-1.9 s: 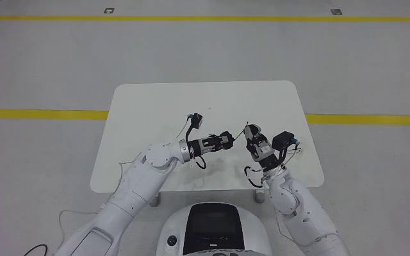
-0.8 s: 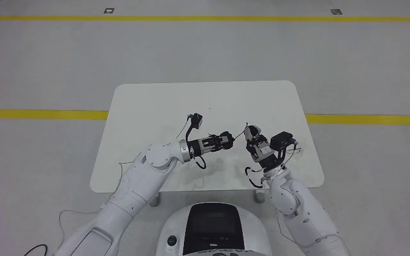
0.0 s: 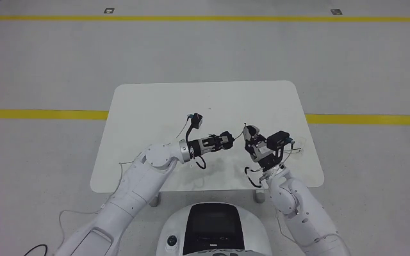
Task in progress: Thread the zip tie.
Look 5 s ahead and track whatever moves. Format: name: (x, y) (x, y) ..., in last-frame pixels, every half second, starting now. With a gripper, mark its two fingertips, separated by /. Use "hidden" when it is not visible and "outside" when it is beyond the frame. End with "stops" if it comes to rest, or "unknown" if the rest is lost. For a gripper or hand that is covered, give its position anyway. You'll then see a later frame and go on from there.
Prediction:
black zip tie: (241, 134) (239, 133) (240, 133) (250, 132) (255, 135) (259, 138) (259, 137) stops
black zip tie: (222, 137) (222, 137) (222, 137) (222, 137) (225, 139) (229, 140) (228, 138) (229, 139) stops
robot's left gripper: (233, 138)/(233, 138) (233, 138)/(233, 138) (233, 138)/(233, 138) (233, 138)/(233, 138) (236, 137)/(237, 137) (240, 139)/(240, 139) (240, 137)/(240, 137) (241, 139)/(241, 139) stops
robot's right gripper: (243, 127)/(243, 127) (240, 127)/(240, 127) (240, 128)/(241, 128) (254, 126)/(254, 126) (260, 130)/(261, 130) (263, 135)/(263, 134) (264, 133)/(264, 133) (262, 134)/(262, 134) stops

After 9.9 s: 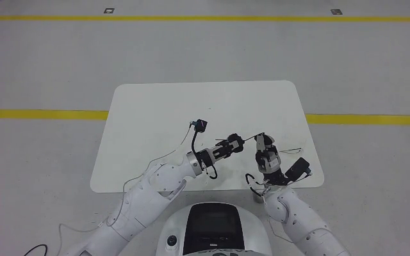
black zip tie: (254, 136) (250, 138) (247, 139) (245, 141) (244, 141) (243, 141) (240, 135) (237, 131) stops
black zip tie: (231, 140) (231, 140) (231, 140) (231, 140) (231, 140) (231, 140) (226, 136) (224, 134) (227, 135) stops
robot's left gripper: (242, 140)/(242, 140) (242, 140)/(242, 140) (242, 140)/(242, 140) (242, 140)/(242, 140) (242, 140)/(242, 140) (242, 140)/(242, 140) (236, 133)/(236, 133) (235, 134)/(235, 134) (238, 135)/(238, 135) stops
robot's right gripper: (258, 134)/(259, 134) (257, 134)/(257, 134) (252, 136)/(252, 136) (249, 138)/(249, 137) (249, 138)/(250, 138) (250, 155)/(273, 136) (244, 163)/(277, 139) (238, 167)/(273, 141) (237, 165)/(275, 141) (235, 164)/(275, 140) (235, 157)/(275, 135)

